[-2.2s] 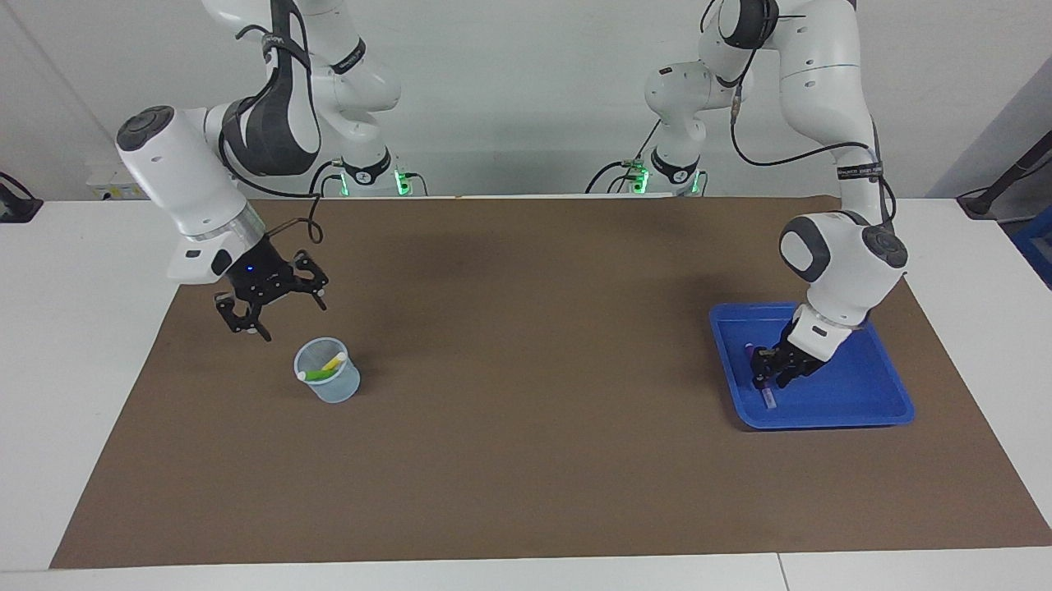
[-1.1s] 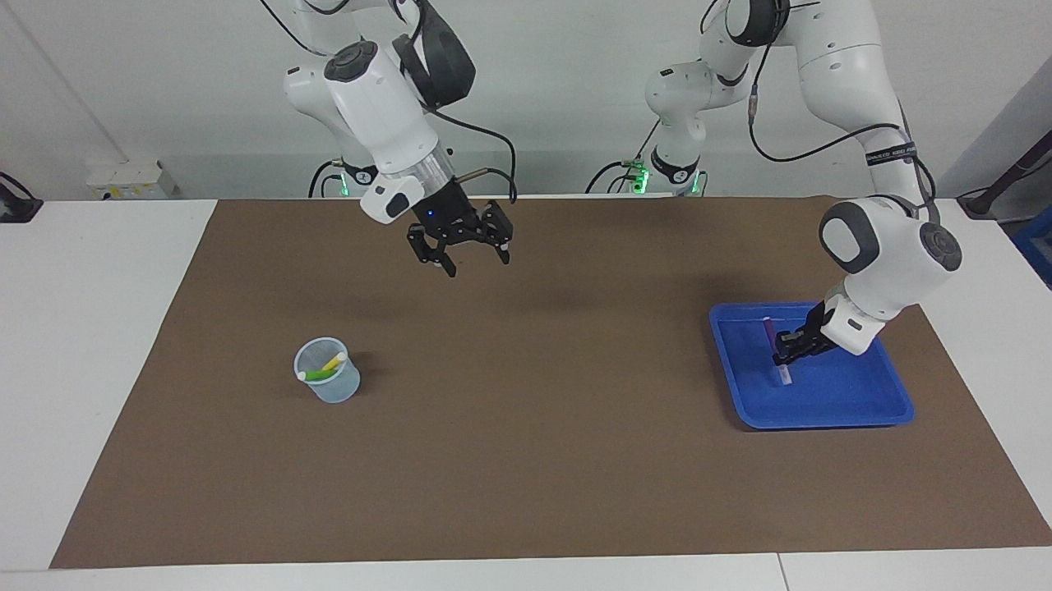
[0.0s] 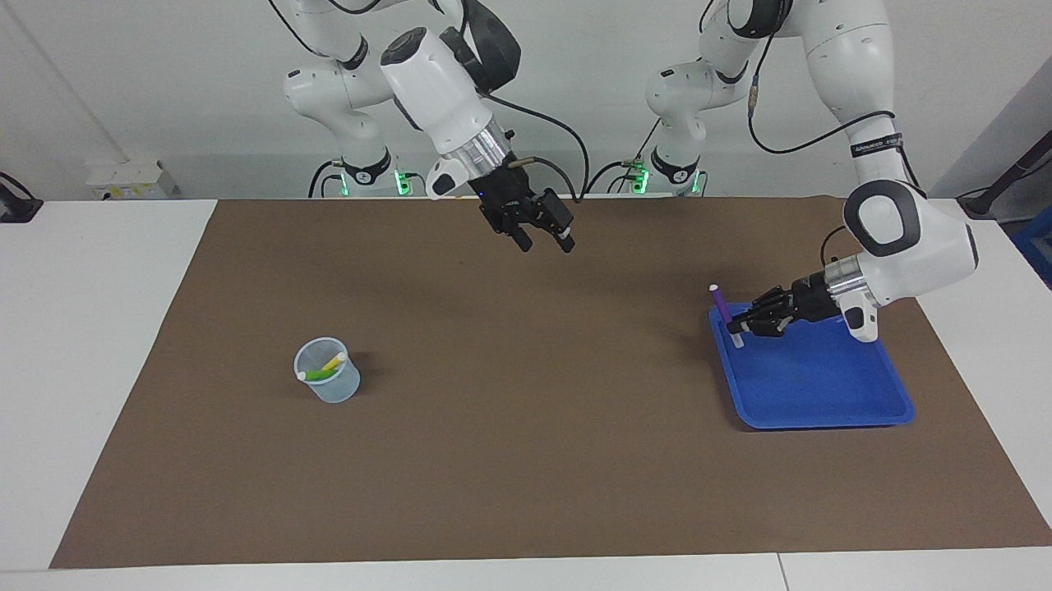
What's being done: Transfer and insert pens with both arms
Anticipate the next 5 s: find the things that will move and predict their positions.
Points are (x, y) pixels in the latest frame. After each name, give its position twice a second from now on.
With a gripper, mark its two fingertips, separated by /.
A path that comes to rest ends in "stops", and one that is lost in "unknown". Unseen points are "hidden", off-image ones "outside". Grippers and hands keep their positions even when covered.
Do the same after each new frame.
purple pen: (727, 317) (697, 307) (665, 313) (622, 312) (597, 306) (583, 304) stops
robot's left gripper: (732, 330)/(733, 326) (703, 321)/(702, 315) (670, 328)/(669, 321) (628, 327)/(628, 320) (607, 320)/(606, 313) (586, 317)/(585, 310) (587, 319)/(586, 311) (588, 321)/(588, 314) (588, 324)/(587, 317) (589, 325)/(588, 318) (598, 337)/(593, 299)
robot's right gripper: (530, 249)/(569, 249) (554, 250)/(588, 253) (553, 253)/(588, 256) (546, 264)/(586, 263) (538, 275)/(583, 271) (537, 275)/(582, 270) (541, 288)/(579, 282) (548, 293)/(577, 289) (557, 295)/(576, 293) (566, 297)/(575, 295) (567, 297)/(576, 295)

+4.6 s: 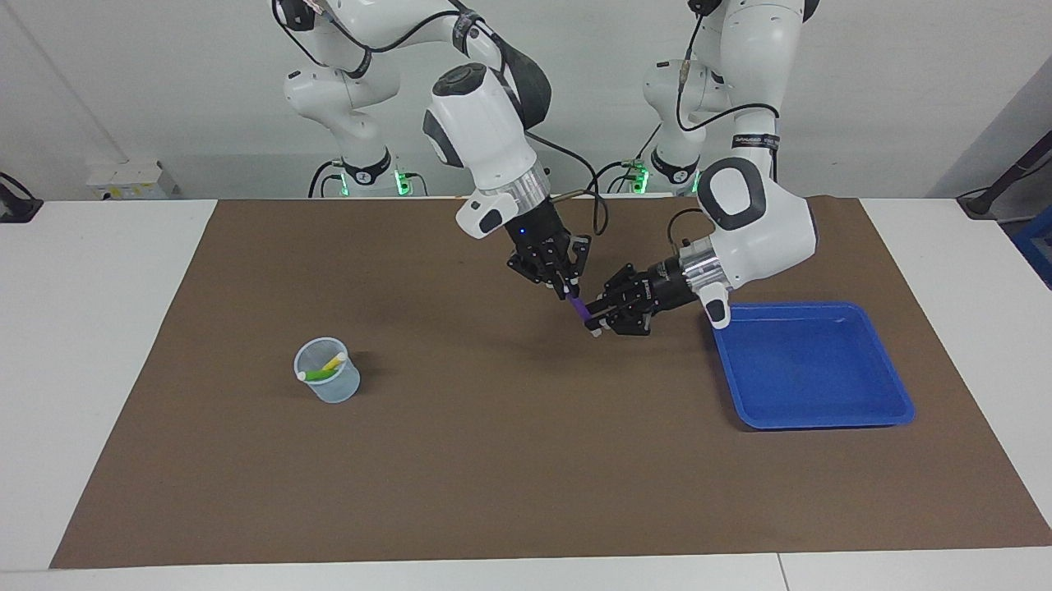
purple pen: (580, 309) (580, 309) (548, 305) (463, 296) (369, 300) (321, 314) (315, 324) (318, 340) (326, 366) stops
robot's left gripper: (590, 327)/(588, 315) (600, 337)/(594, 297) (611, 332)/(607, 295) (609, 328)/(607, 291) (610, 322)/(608, 286) (616, 315)/(617, 281) (632, 320)/(630, 286) (638, 323)/(641, 289) (654, 329)/(660, 297) (684, 335)/(705, 307) (724, 321)/(762, 308)
robot's right gripper: (566, 296)/(576, 295) (567, 297)/(576, 295) (540, 295)/(550, 293) (455, 286)/(465, 283) (350, 292)/(360, 287) (310, 306)/(318, 299) (302, 319)/(310, 312) (310, 322)/(318, 316) (302, 330)/(329, 307) (291, 332)/(335, 297) (285, 317)/(330, 283)

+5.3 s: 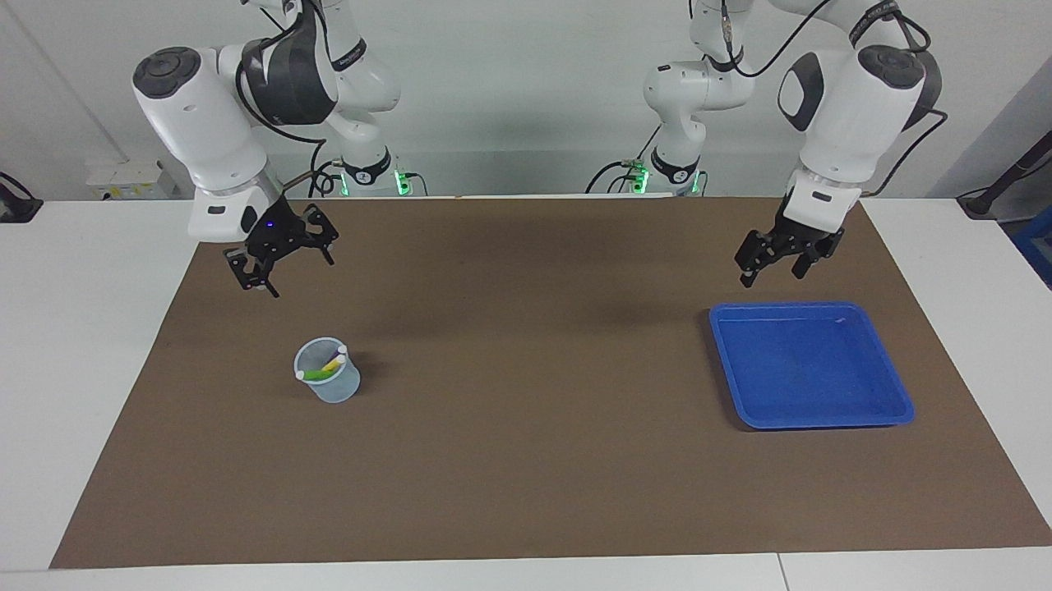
robot's left gripper: (749, 282)/(797, 274) (763, 215)/(818, 212) (782, 215)/(837, 213) (806, 212)/(858, 207) stops
robot's right gripper: (278, 293)/(328, 264) (268, 257)/(323, 232) (248, 229)/(306, 213) (254, 198)/(312, 193) (254, 186)/(313, 181) (251, 180)/(310, 176) (250, 180)/(310, 176) (250, 180)/(309, 176) stops

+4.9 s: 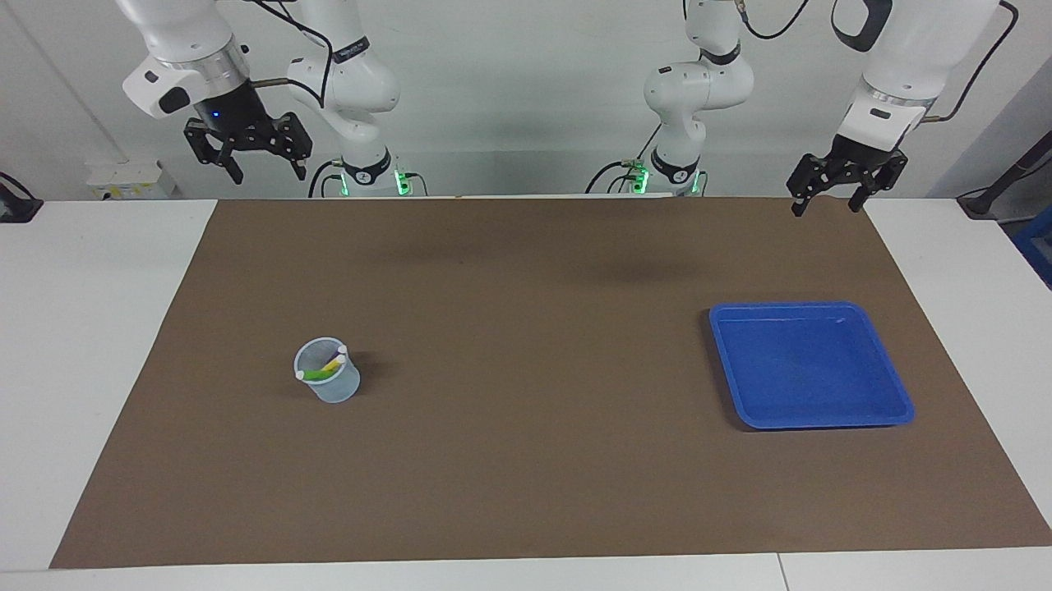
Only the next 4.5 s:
robot's right gripper: (242, 180)/(301, 176) (242, 180)/(301, 176) (243, 179)/(302, 176) (229, 192)/(288, 188) (218, 198)/(276, 195) (206, 181)/(265, 179) (217, 183)/(276, 179) (215, 186)/(276, 184) (213, 193)/(274, 191) (215, 195)/(276, 193)

